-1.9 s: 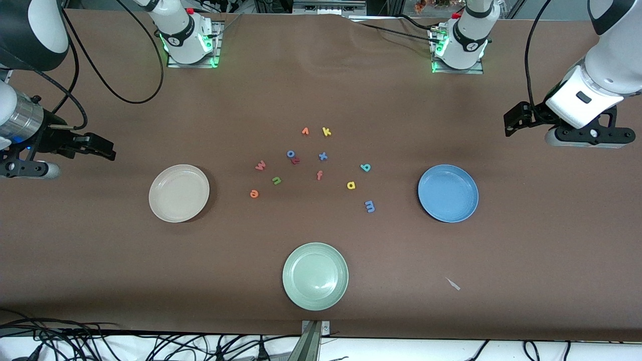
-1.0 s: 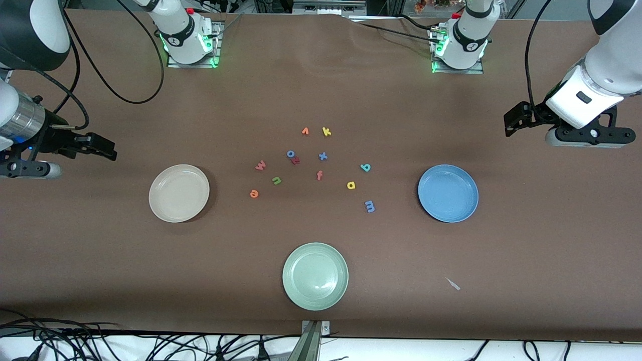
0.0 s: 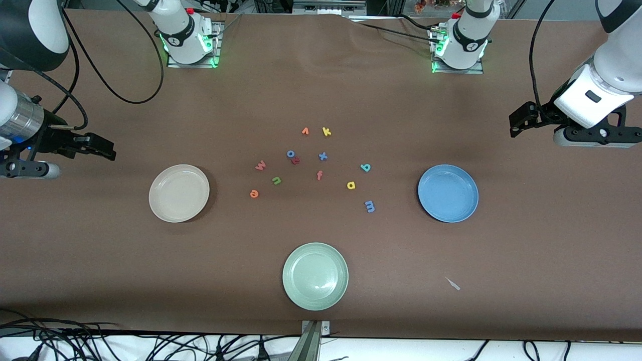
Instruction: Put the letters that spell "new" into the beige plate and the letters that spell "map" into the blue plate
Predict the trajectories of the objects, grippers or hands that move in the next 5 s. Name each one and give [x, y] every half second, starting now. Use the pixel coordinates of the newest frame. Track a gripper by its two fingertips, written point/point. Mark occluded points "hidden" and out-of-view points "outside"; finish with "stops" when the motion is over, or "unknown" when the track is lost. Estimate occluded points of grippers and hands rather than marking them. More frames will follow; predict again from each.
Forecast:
robot's left gripper: [513, 133]/[554, 134] [524, 136]/[563, 136] [514, 133]/[553, 134] [487, 131]/[526, 136] [486, 134]/[525, 139] [488, 130]/[528, 135] [486, 129]/[526, 134] [484, 128]/[524, 134] [486, 127]/[526, 133] stops

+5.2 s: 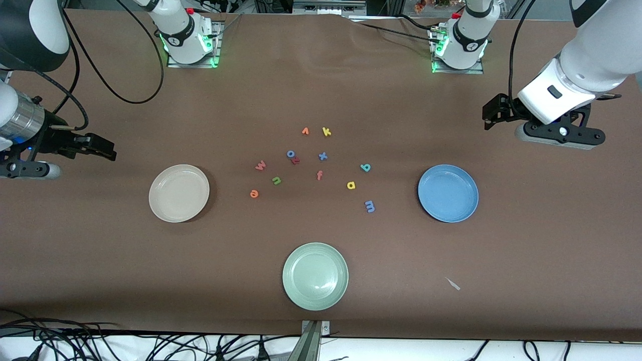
robot's left gripper: [487, 126]/[528, 132] [471, 131]/[510, 138] [464, 130]/[503, 137] [429, 147]/[465, 150] [371, 189]/[400, 185] [361, 199]/[387, 195] [357, 206]/[376, 202] [366, 209]/[374, 207] [380, 208]/[388, 207] [425, 201]/[433, 202] [433, 199]/[443, 200]
robot's right gripper: [77, 155]/[113, 157] [77, 155]/[113, 157] [93, 158]/[129, 158] [141, 169]/[174, 169] [200, 180]/[230, 181] [233, 182]/[260, 180] [240, 188]/[266, 187] [243, 192]/[264, 191] [249, 193]/[259, 193] [234, 197]/[243, 196] [176, 180]/[185, 179]

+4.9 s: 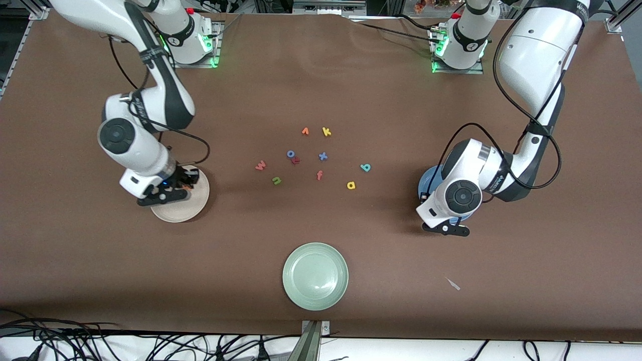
pink letter w: [260, 165] [260, 165] [260, 165] [260, 165] hidden [260, 165] [259, 165] [257, 165] [255, 166] [254, 167] [212, 175]
yellow letter a: [351, 185] [351, 185] [351, 185] hidden hidden hidden hidden hidden hidden hidden [440, 183]
robot's left gripper: [435, 199]/[444, 200] [418, 198]/[443, 201] [361, 188]/[388, 186] [340, 185]/[364, 185] [340, 184]/[358, 184] [345, 184]/[352, 184] [374, 192]/[382, 193] [422, 188]/[430, 191] [442, 184]/[450, 187] [435, 181]/[450, 187] [399, 171]/[427, 177]
robot's right gripper: [181, 186]/[190, 185] [178, 174]/[190, 172] [193, 177]/[212, 176] [229, 179]/[247, 181] [250, 166]/[266, 172] [252, 160]/[268, 165] [253, 159]/[267, 163] [255, 161]/[264, 164] [255, 163]/[262, 165] [252, 165]/[259, 166] [212, 174]/[220, 174]

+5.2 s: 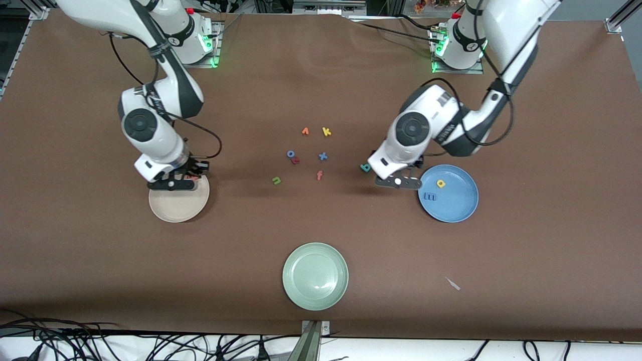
pink letter w: [196, 178] [188, 183] hidden hidden hidden [189, 191] stops
green letter n: [276, 180] [276, 180] [276, 180] [276, 180] hidden hidden [276, 181] hidden [239, 190] hidden [167, 186]
teal letter p: [365, 167] hidden hidden hidden hidden hidden hidden hidden hidden hidden [451, 193]
robot's left gripper: [378, 163]/[407, 165] [351, 166]/[375, 158] [351, 168]/[370, 159] [356, 171]/[370, 163] [359, 170]/[366, 167] [392, 180]/[400, 176] [434, 192]/[442, 190] [457, 194]/[465, 194] [452, 189]/[460, 189] [447, 194]/[467, 195] [454, 189]/[485, 193]
robot's right gripper: [190, 176]/[198, 176] [180, 177]/[188, 177] [183, 179]/[199, 180] [217, 181]/[232, 184] [263, 182]/[277, 186] [268, 180]/[282, 185] [272, 177]/[285, 183] [272, 179]/[280, 183] [237, 187]/[246, 189] [174, 185]/[184, 186] [160, 181]/[172, 181]

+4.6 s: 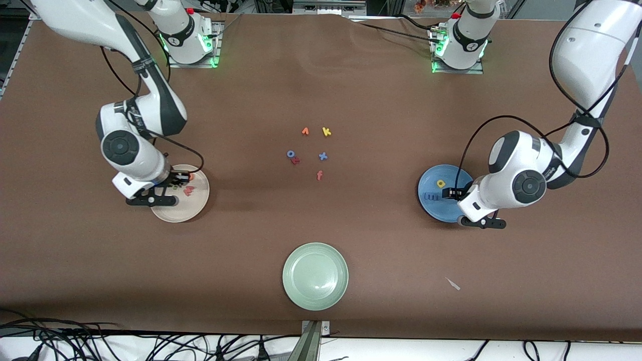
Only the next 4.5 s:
robot's left gripper: [447, 195]/[470, 197] [456, 184]/[488, 189] [498, 169]/[534, 178] [523, 161]/[565, 169] [524, 158]/[565, 165] [521, 153]/[561, 160] [522, 149]/[563, 155] stops
robot's right gripper: [168, 184]/[178, 184] [159, 181]/[174, 181] [151, 183]/[180, 183] [137, 170]/[169, 172] [79, 138]/[115, 138] [75, 138]/[111, 136] [73, 141]/[110, 139] [70, 141]/[108, 139] [66, 145]/[104, 143] [66, 145]/[105, 143]

